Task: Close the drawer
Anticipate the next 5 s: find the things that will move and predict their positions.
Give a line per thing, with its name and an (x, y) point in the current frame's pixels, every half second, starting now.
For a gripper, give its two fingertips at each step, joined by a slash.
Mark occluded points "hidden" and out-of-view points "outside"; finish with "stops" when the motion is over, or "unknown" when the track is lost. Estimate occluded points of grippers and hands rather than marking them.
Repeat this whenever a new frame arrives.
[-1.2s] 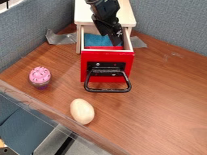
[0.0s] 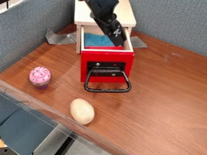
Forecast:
red drawer with black handle: (106, 58) (106, 58) (106, 58) (106, 58) (106, 58) (106, 58) (106, 57) (106, 56) (105, 51) (104, 49) (104, 46)
black robot gripper: (120, 44)/(110, 38) (128, 79)/(117, 68) (131, 104)/(121, 90) (130, 112)/(121, 97) (128, 121)/(120, 105) (125, 117)/(119, 99) (123, 116)/(117, 96) (121, 117)/(115, 97) (114, 110)/(108, 91) (108, 105)/(102, 87) (108, 90)/(101, 74)

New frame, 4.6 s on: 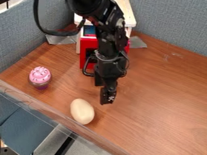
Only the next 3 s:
red drawer with black handle: (104, 48) (104, 45) (104, 45) stops
black robot gripper: (106, 104)/(100, 86) (109, 86)/(101, 71) (110, 80)/(102, 64) (112, 85)/(104, 67) (115, 95)/(108, 77) (113, 101)/(108, 84) (114, 97)/(108, 81)

